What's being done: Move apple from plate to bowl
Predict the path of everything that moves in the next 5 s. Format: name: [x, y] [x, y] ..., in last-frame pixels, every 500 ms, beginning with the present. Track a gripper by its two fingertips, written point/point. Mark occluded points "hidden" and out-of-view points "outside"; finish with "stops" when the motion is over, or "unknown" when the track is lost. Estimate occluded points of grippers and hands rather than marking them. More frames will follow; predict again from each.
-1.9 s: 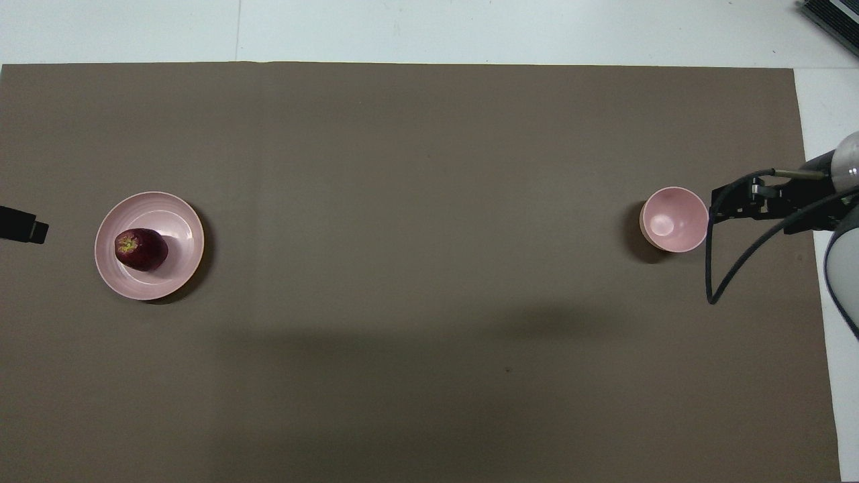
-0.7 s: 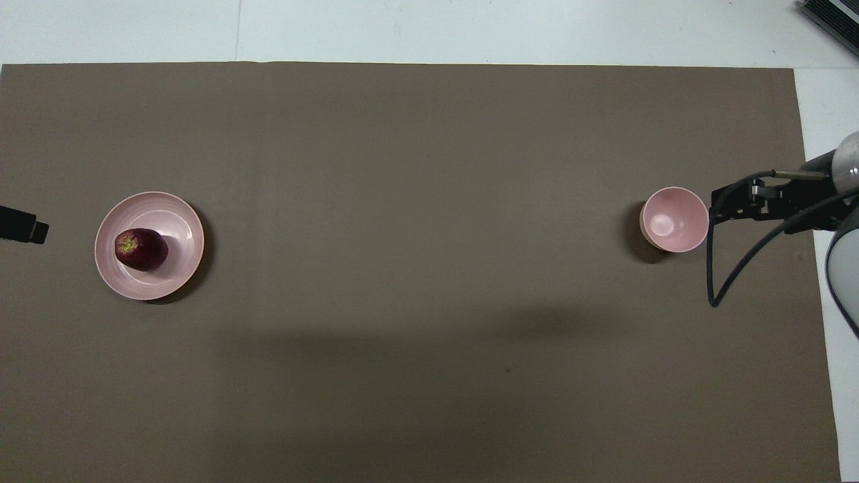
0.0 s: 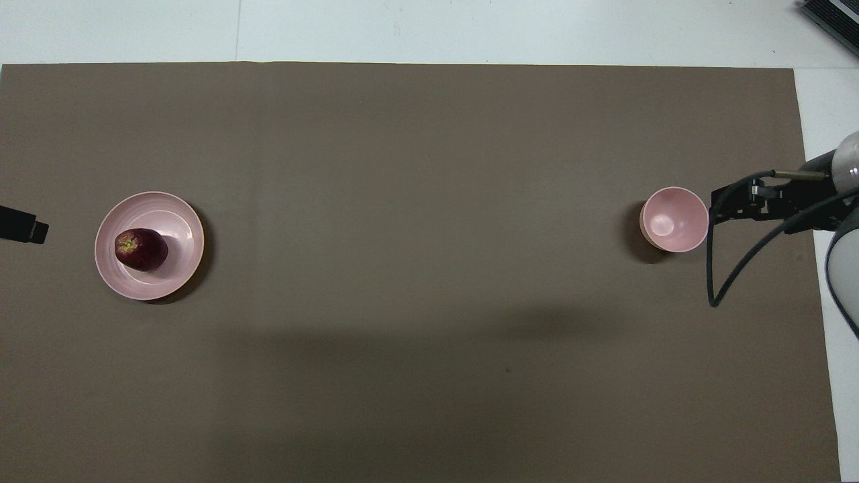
dark red apple: [141, 248] [141, 248] [141, 248] [141, 248] [141, 248] [141, 248] [140, 243] [161, 231] [220, 229] [264, 232] [310, 233]
robot's left gripper: [41, 236]/outside [85, 226]/[14, 214] [119, 243]/[60, 230] [146, 241]/[93, 230] [159, 247]/[110, 238] [155, 250]/[117, 244] [156, 242]/[118, 235] [184, 232]/[146, 223] [249, 228]/[217, 225] [297, 230]/[272, 234] [332, 225]/[313, 233]
robot's right gripper: [786, 225]/[715, 216] [786, 225]/[715, 216] [786, 225]/[715, 216] [785, 225]/[714, 216] [785, 225]/[714, 216] [785, 225]/[714, 216] [778, 226]/[707, 217] [724, 255]/[665, 226] [609, 280]/[567, 234] [521, 268]/[501, 212] [452, 246]/[451, 186]

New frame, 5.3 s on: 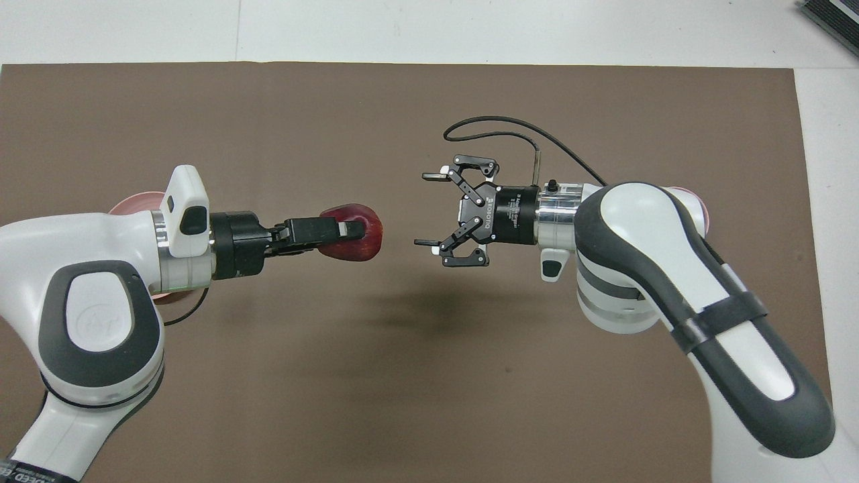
dark red apple: [349, 232] [361, 225] [373, 230] [379, 230] [381, 229] [388, 227] [422, 221] [497, 208] [588, 198] [653, 193] [676, 206]
robot's left gripper: [361, 225]/[341, 233] [367, 214]/[346, 224] [384, 222]/[361, 231] [391, 222]/[368, 232] [390, 218]/[367, 229] [392, 218]/[365, 233] [383, 225]/[348, 236] [320, 239]/[275, 237] [205, 227]/[151, 221] [108, 201]/[36, 189] [69, 221]/outside
robot's right gripper: [414, 240]/[421, 180] [388, 254]/[393, 193] [385, 255]/[388, 194] [377, 258]/[380, 194] [372, 253]/[373, 200] [377, 253]/[378, 200] [435, 241]/[430, 194] [518, 222]/[503, 182] [603, 207]/[574, 177] [678, 192]/[640, 170] [706, 218]/[669, 197]

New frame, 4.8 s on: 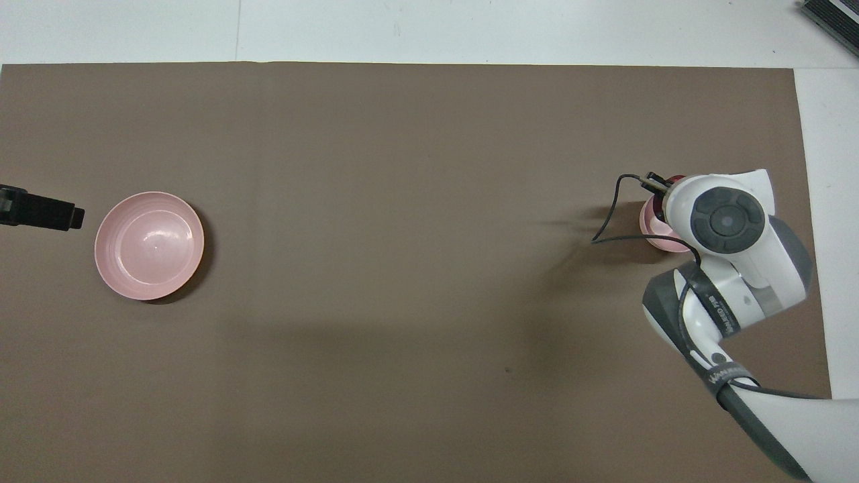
dark red apple: [676, 199] [676, 217] [668, 220] stops
robot's right gripper: [697, 206]/[659, 185] [702, 224]/[666, 204] [702, 223]/[658, 199] [705, 211]/[659, 189] [720, 198]/[668, 182] [733, 204]/[677, 196] [802, 225]/[735, 214] [806, 228]/[738, 218] [822, 238]/[751, 229] [830, 241]/[758, 233] [843, 247]/[767, 239]

